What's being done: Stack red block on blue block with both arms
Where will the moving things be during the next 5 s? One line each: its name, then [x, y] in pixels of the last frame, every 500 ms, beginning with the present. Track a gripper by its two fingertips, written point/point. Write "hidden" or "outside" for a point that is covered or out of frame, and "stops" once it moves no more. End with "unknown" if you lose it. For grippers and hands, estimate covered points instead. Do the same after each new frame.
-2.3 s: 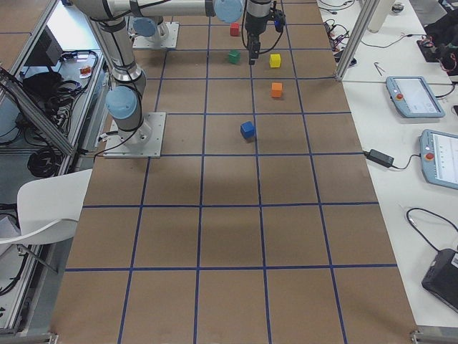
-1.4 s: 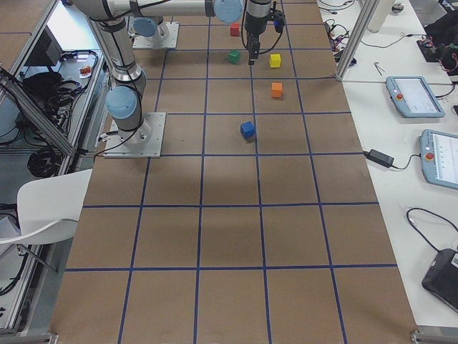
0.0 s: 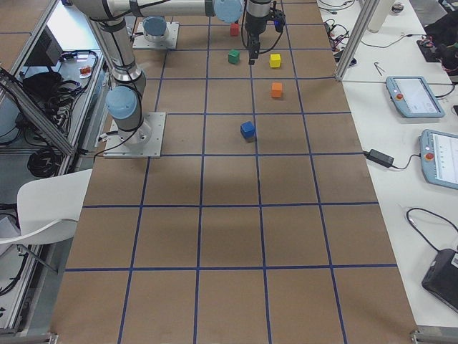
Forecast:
red block: [235, 29] [235, 29] [235, 29] hidden hidden [257, 57] [255, 65] [252, 75] stops
robot's left gripper: [241, 14]/[238, 23] [238, 20]/[236, 28] [239, 24]/[237, 30] [244, 19]/[243, 24] [261, 18]/[260, 23] [261, 46]/[261, 52] [257, 66]/[256, 72] [254, 70]/[254, 76] [262, 50]/[261, 60] [261, 11]/[259, 20] outside
robot's right gripper: [249, 50]/[251, 64] [249, 50]/[251, 64] [249, 50]/[251, 64] [249, 50]/[251, 64] [249, 50]/[251, 64] [249, 50]/[251, 64] [249, 50]/[251, 64] [249, 50]/[250, 64] [250, 50]/[251, 65] [255, 51]/[257, 66] [266, 52]/[267, 66]

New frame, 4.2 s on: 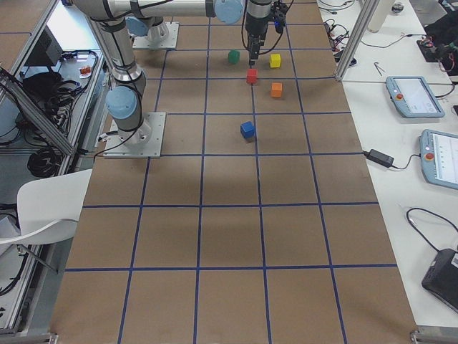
red block: [252, 76] [252, 76] [252, 76] [252, 76] [252, 76] [252, 75] [254, 72] [255, 69] [256, 72] [255, 84] [253, 95]
robot's left gripper: [264, 33]/[263, 43] outside/[252, 6] outside outside outside outside outside stops
robot's right gripper: [250, 50]/[251, 65] [262, 53]/[264, 67] [267, 52]/[268, 65] [262, 54]/[263, 66] [259, 61]/[260, 72] [255, 64]/[256, 76] [250, 69]/[250, 81] [252, 71]/[252, 78] [259, 63]/[259, 71] [259, 70]/[259, 79] [251, 90]/[254, 99]

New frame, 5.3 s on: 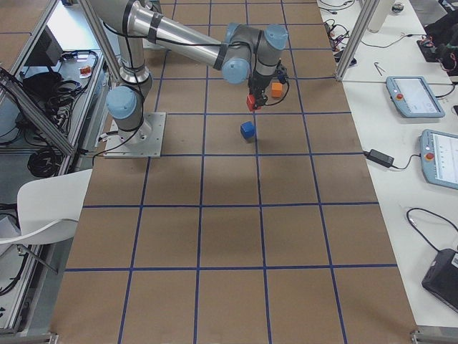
red block: [253, 102] [251, 108] [250, 113] [248, 119] stops
robot's right gripper: [250, 100]/[254, 109] [250, 109]/[255, 118] [249, 114]/[254, 122] [247, 116]/[251, 125] [245, 119]/[250, 127] [245, 119]/[249, 127] [245, 119]/[249, 127] [246, 120]/[250, 128] [245, 118]/[251, 129] [248, 110]/[255, 123] [247, 79]/[251, 94]

